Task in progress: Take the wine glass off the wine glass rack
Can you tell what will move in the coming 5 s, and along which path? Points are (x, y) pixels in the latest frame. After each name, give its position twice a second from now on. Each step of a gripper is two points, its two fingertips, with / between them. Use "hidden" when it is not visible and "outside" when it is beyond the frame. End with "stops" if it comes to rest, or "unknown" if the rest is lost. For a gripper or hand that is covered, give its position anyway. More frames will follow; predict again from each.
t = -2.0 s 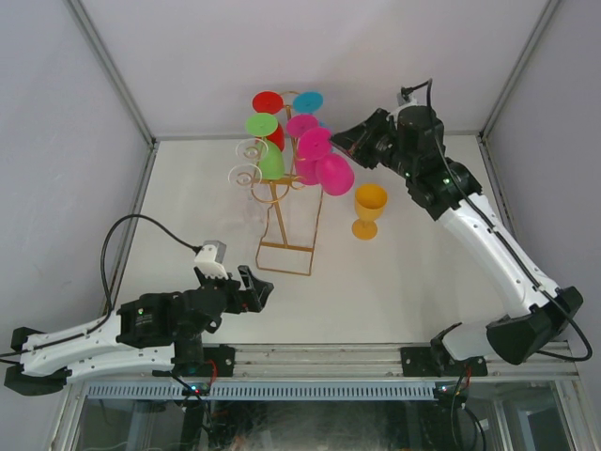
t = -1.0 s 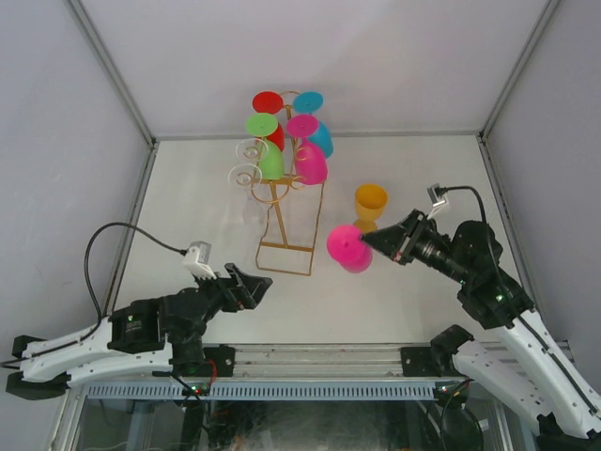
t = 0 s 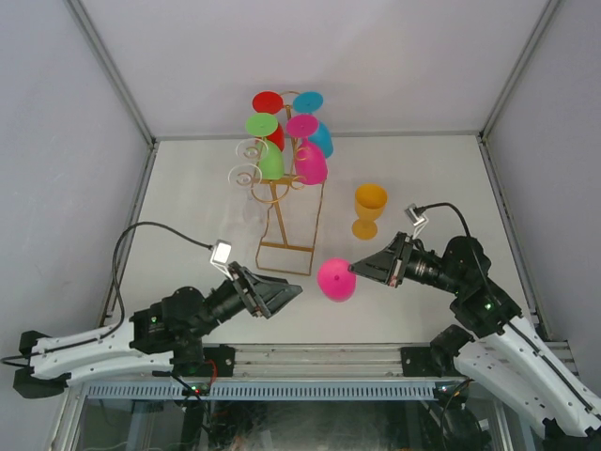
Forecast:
pink plastic wine glass: (336, 279) (327, 285) (324, 287) (321, 280) (326, 283) (328, 281) (330, 278) stops
robot's left gripper: (287, 281)/(300, 286) (316, 293)/(323, 299) (316, 289)/(319, 292) (316, 289)/(317, 289) (320, 293)/(320, 293) (325, 295)/(328, 299) (332, 299)/(334, 302) (332, 298)/(332, 299) stops
robot's right gripper: (349, 267)/(349, 267) (338, 272)/(338, 272) (336, 273)/(336, 273) (335, 273)/(335, 273) (331, 279)/(331, 279) (337, 280)/(338, 280) stops

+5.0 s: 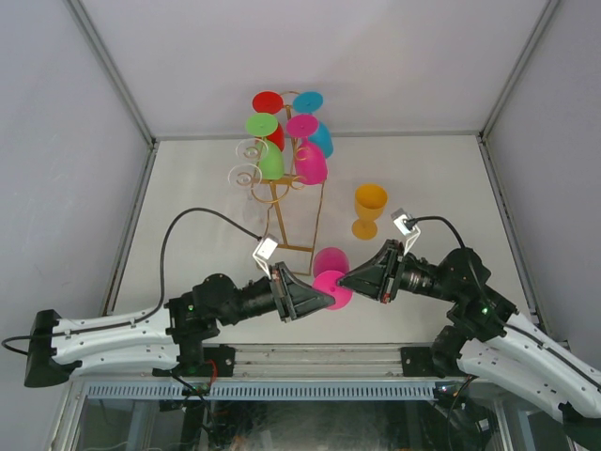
pink plastic wine glass: (332, 276) (320, 274) (323, 279) (335, 289) (346, 300) (346, 311) (334, 303) (324, 304) (317, 304) stops
robot's left gripper: (333, 297)/(333, 297) (322, 297)/(322, 297) (310, 333)/(310, 333) (322, 329)/(322, 329) (328, 347)/(328, 347) (321, 356)/(321, 356) (308, 347)/(308, 347) (299, 345)/(299, 345) (288, 343)/(288, 343) stops
robot's right gripper: (338, 281)/(338, 280) (359, 263)/(371, 251) (388, 257)/(418, 259) (373, 262)/(392, 267) (362, 264)/(376, 265) (357, 266)/(369, 270) (343, 281)/(348, 284) (341, 284)/(343, 284) (330, 284)/(332, 285) (330, 282)/(335, 283) (331, 277)/(335, 279)

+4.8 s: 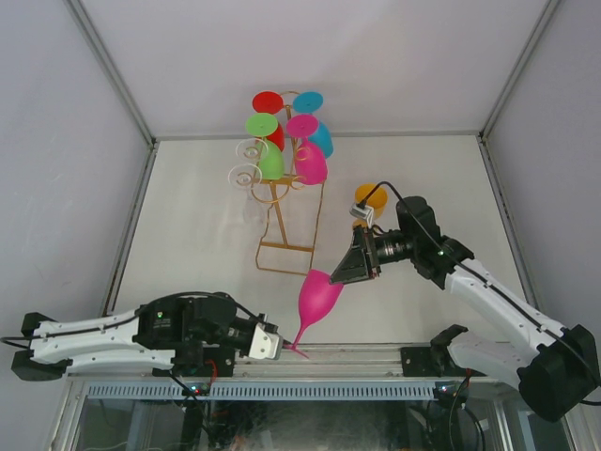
pink plastic wine glass: (316, 303) (318, 299) (318, 296) (319, 297) (321, 298) (323, 297) (334, 291) (370, 272) (405, 251) (404, 235) (403, 218)
robot's left gripper: (290, 345)/(290, 345) (293, 340)/(293, 340) (290, 334)/(290, 334) (291, 333)/(291, 333) (293, 332)/(293, 332) (293, 324)/(291, 335) (295, 310)/(294, 350) (292, 292)/(308, 327) (270, 287)/(296, 306) (269, 288)/(296, 299) (276, 291)/(302, 302)
robot's right gripper: (330, 280)/(334, 282) (332, 271)/(337, 274) (331, 272)/(335, 274) (326, 277)/(330, 278) (323, 282)/(325, 282) (324, 283)/(324, 283) (331, 279)/(331, 279) (369, 263)/(370, 263) (415, 241)/(415, 241) (413, 224)/(414, 224) (396, 206)/(397, 206)

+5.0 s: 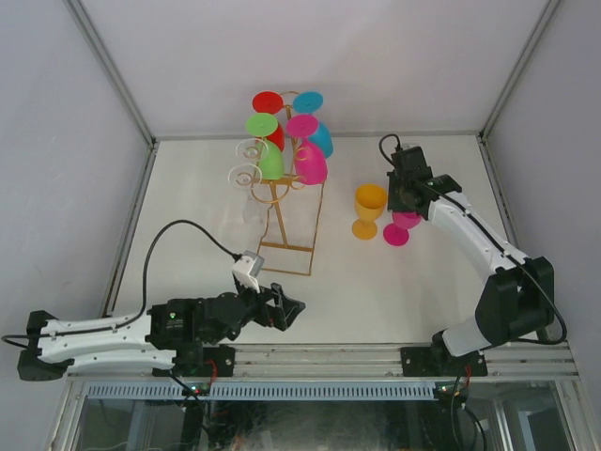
robot's left gripper: (276, 292)/(303, 302) (278, 292)/(304, 303) (281, 293)/(307, 304) (284, 294)/(309, 305) (284, 294)/(310, 306) (285, 295)/(311, 307) (288, 293)/(313, 305) (287, 294)/(312, 306) (270, 285)/(295, 295) (266, 288)/(290, 298) (267, 290)/(292, 300)
robot's right gripper: (396, 205)/(396, 205) (394, 205)/(394, 205) (393, 204)/(394, 204) (392, 205)/(393, 205) (392, 205)/(393, 205) (390, 204)/(392, 204) (392, 197)/(395, 197) (392, 190)/(399, 191) (366, 173)/(380, 178) (343, 147)/(359, 165) (324, 115)/(338, 139)

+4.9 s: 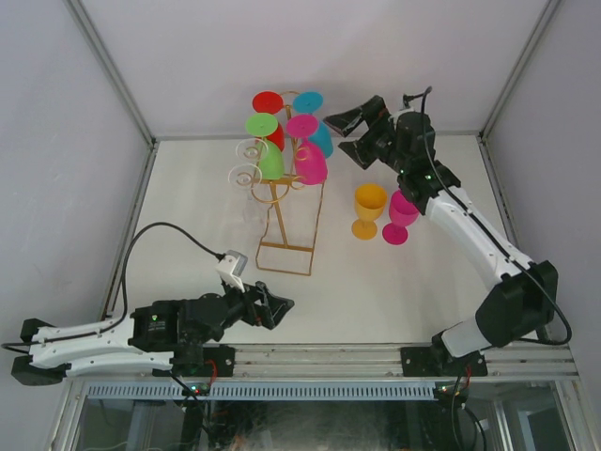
robot's right gripper: (326, 120)/(341, 143) (313, 113)/(323, 129) (310, 118)/(315, 126) (311, 122)/(316, 128) (312, 116)/(316, 120) stops

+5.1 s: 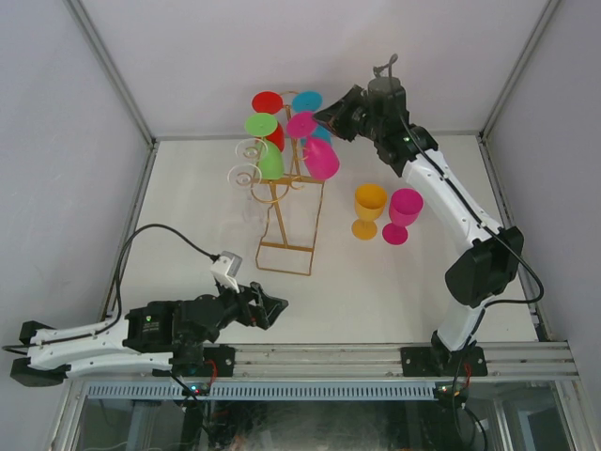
pink plastic wine glass: (315, 148) (316, 142) (318, 142) (321, 142) (330, 143) (344, 162) (352, 216) (349, 264) (338, 279) (328, 282) (326, 286)
robot's left gripper: (260, 291)/(286, 300) (260, 291)/(286, 300) (260, 291)/(286, 300) (260, 291)/(286, 300) (259, 291)/(285, 299) (259, 290)/(284, 299) (262, 290)/(288, 298) (271, 287)/(289, 290) (294, 289)/(308, 294) (314, 292)/(323, 298) (324, 299)/(329, 303)
robot's right gripper: (314, 117)/(315, 117) (318, 111)/(318, 112) (319, 111)/(319, 111) (321, 113)/(321, 113) (327, 112)/(327, 112) (355, 126)/(356, 126) (367, 195)/(367, 195) (355, 252)/(356, 252) (343, 265)/(343, 265) (336, 270)/(336, 270) (334, 273)/(334, 273)

